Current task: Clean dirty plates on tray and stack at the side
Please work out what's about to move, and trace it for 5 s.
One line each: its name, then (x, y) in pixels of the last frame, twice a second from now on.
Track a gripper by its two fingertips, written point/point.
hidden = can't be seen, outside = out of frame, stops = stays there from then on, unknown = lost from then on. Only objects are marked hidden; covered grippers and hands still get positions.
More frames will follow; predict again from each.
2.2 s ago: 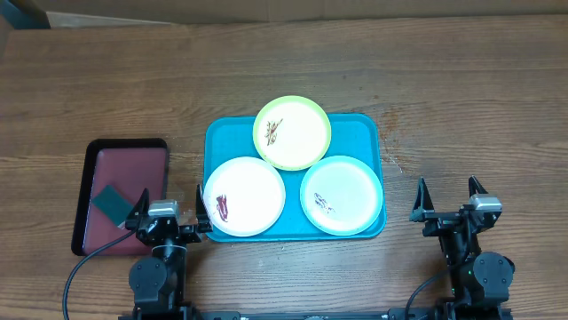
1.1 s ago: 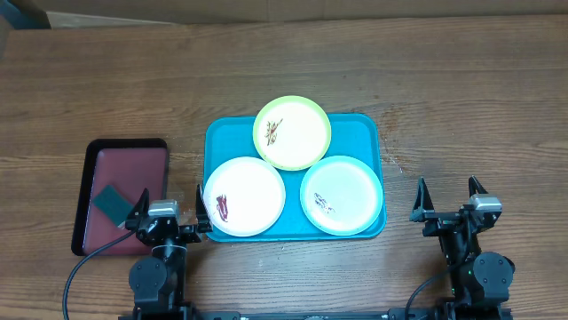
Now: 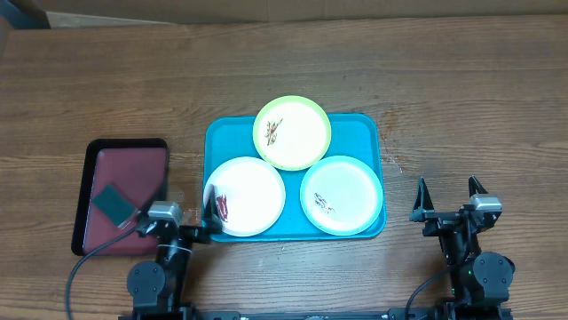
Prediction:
robot's left gripper: (167, 184)/(213, 187) (198, 177)/(235, 205) (112, 183)/(164, 164) (47, 217)/(88, 173) (72, 222)/(107, 183) (105, 237)/(136, 204) (115, 230)/(140, 200) (124, 215)/(130, 209) (120, 224)/(138, 202) (126, 215)/(132, 207) (120, 206)/(122, 203)

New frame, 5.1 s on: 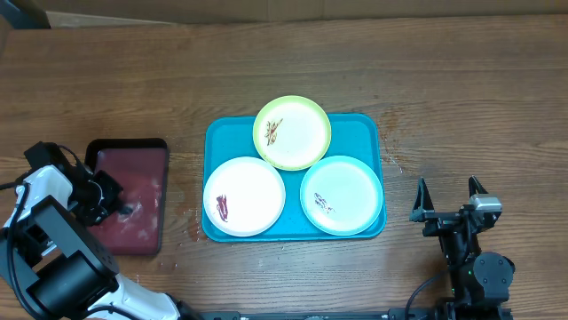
robot's left gripper: (121, 205)/(121, 204) (98, 212)/(126, 181) (108, 196)/(110, 194) (114, 221)/(131, 202) (116, 228)/(141, 198) (128, 212)/(128, 211) (103, 212)/(130, 182) (106, 202)/(121, 186) (104, 200)/(118, 185) (105, 219)/(132, 188) (124, 217)/(130, 211)

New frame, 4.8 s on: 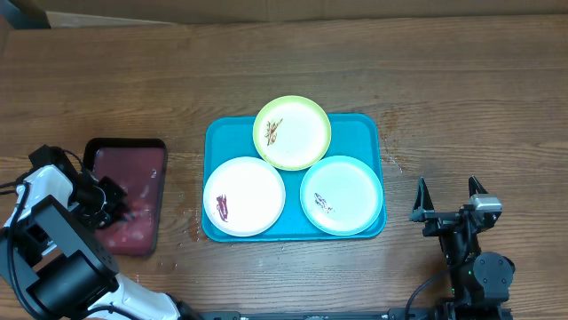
green sponge: (114, 207) (118, 209) (117, 210) (117, 210) (112, 193) (105, 178) (101, 173) (97, 168) hidden hidden hidden
robot's left gripper: (125, 215)/(128, 212) (116, 232)/(142, 203) (123, 224)/(135, 209) (115, 207)/(120, 201) (120, 197)/(120, 197) (104, 169)/(104, 168) (101, 144)/(101, 144) (118, 180)/(118, 179) (75, 151)/(76, 151) (73, 169)/(73, 169) (79, 159)/(79, 159)

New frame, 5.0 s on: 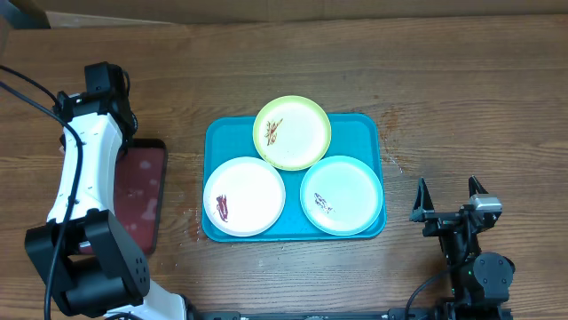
green sponge: hidden hidden hidden hidden hidden hidden hidden hidden hidden (202, 140) (257, 183)
robot's left gripper: (79, 159)/(79, 159) (78, 159)/(78, 159) (63, 132)/(63, 132) (93, 162)/(93, 162) (91, 139)/(91, 139) (76, 136)/(76, 136) (102, 179)/(102, 179) (86, 158)/(87, 158) (76, 133)/(76, 133) (190, 126)/(190, 126) (257, 172)/(257, 172)

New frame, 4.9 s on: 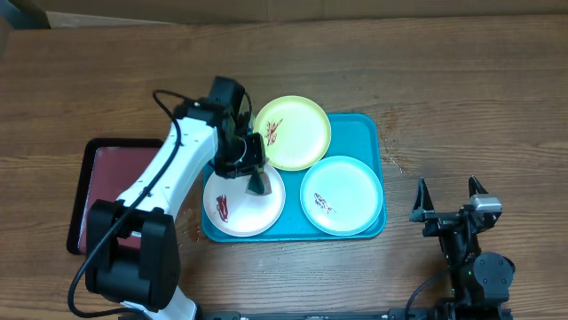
green sponge: (257, 181) (252, 195) (242, 192) stops
robot's left gripper: (259, 169)/(259, 169) (249, 187)/(254, 185) (224, 182)/(264, 170) (193, 158)/(239, 146) (188, 169)/(234, 158) (188, 168)/(234, 157) (189, 166)/(235, 154) (196, 164)/(241, 151) stops
robot's right gripper: (421, 179)/(469, 178) (421, 179)/(469, 178) (421, 179)/(469, 178) (415, 179)/(461, 173) (403, 228)/(432, 183) (404, 207)/(447, 178) (371, 148)/(394, 130) (288, 158)/(326, 150) (278, 169)/(295, 165) (275, 175)/(287, 173) (280, 183)/(289, 181)

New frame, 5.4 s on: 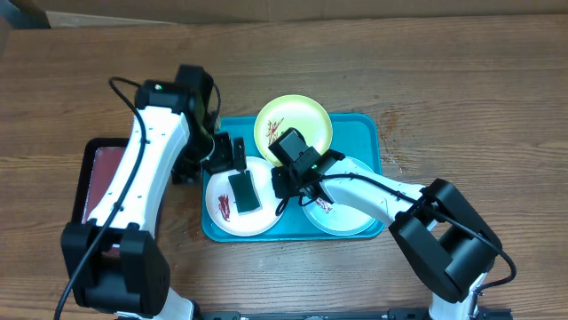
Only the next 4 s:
green sponge: (245, 192) (245, 192) (245, 192) (244, 193) (243, 193) (237, 196) (228, 201) (218, 206) (237, 191)
robot's left gripper: (201, 183)/(244, 173) (223, 195)/(248, 188) (231, 193)/(254, 184) (229, 196)/(250, 188) (230, 194)/(250, 186) (238, 199)/(246, 196) (235, 200)/(237, 199) (209, 203)/(209, 203) (233, 174)/(233, 173)

